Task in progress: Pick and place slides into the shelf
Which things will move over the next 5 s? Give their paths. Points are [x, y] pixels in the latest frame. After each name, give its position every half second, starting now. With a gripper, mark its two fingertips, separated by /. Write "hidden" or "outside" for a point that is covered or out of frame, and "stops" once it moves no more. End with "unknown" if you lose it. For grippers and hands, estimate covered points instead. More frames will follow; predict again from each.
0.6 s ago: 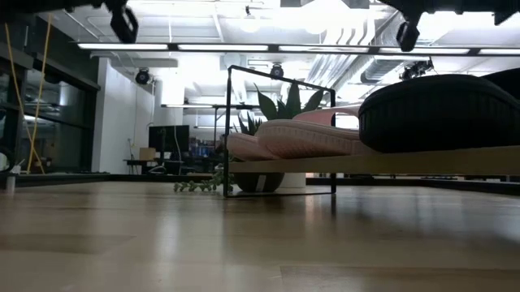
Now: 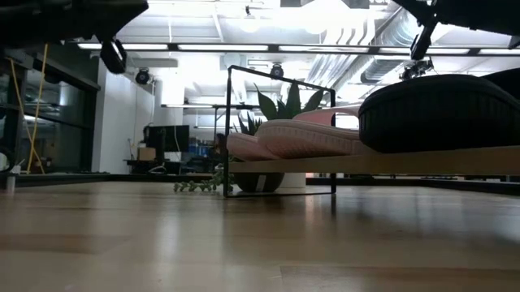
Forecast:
robot's left gripper: outside outside [129, 22]/[129, 22] [113, 49]/[113, 49] [110, 39]/[110, 39] stops
robot's right gripper: outside outside outside outside outside outside outside outside [442, 15]/[442, 15] [419, 35]/[419, 35] [411, 67]/[411, 67]

